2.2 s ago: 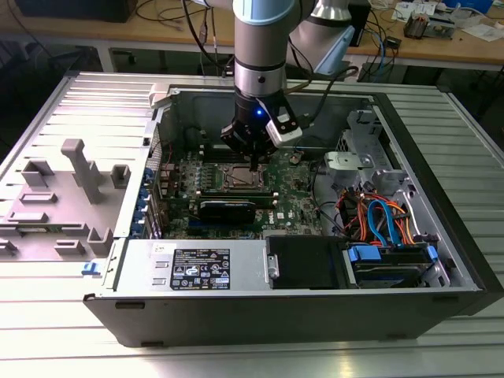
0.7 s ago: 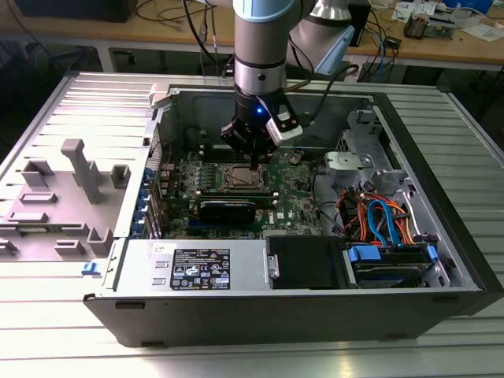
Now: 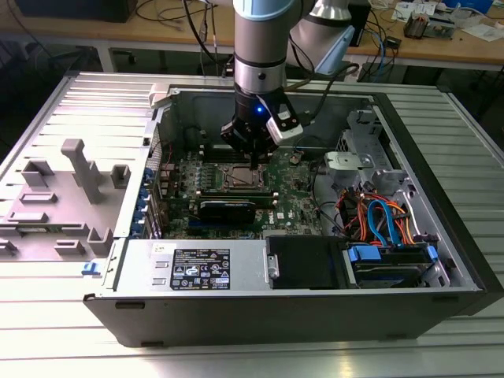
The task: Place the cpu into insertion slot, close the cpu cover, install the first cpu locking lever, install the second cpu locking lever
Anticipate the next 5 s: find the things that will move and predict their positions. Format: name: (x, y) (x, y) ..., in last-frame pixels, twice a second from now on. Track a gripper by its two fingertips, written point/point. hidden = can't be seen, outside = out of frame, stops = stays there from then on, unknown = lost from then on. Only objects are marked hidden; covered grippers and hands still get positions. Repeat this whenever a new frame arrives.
gripper: (254, 166)/(254, 166) (255, 169)/(254, 169) (255, 169)/(254, 169) (255, 167)/(255, 167) (255, 168)/(255, 168) (255, 171)/(255, 171) (255, 170)/(255, 170) (256, 173)/(255, 173) (256, 178)/(255, 178) (255, 176)/(254, 176) (248, 179)/(247, 179)

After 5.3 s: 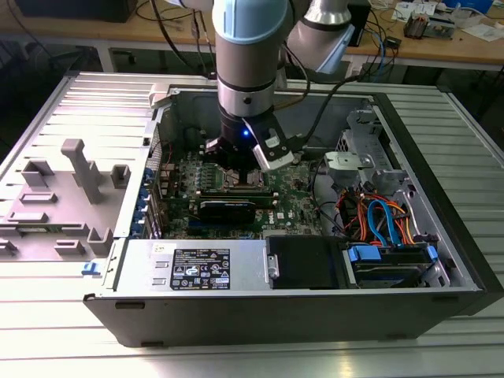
gripper: (243, 179)/(243, 179) (238, 179)/(238, 179) (238, 180)/(238, 180) (238, 179)/(237, 179) (238, 179)/(237, 179) (238, 179)/(238, 179) (237, 181)/(237, 181) (235, 183)/(235, 183) (234, 181)/(233, 181) stops

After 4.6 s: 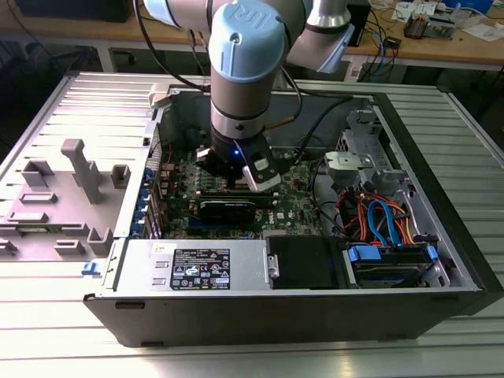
gripper: (232, 184)/(231, 184) (231, 184)/(231, 184) (229, 185)/(229, 185) (227, 185)/(227, 185) (225, 186)/(224, 186) stops

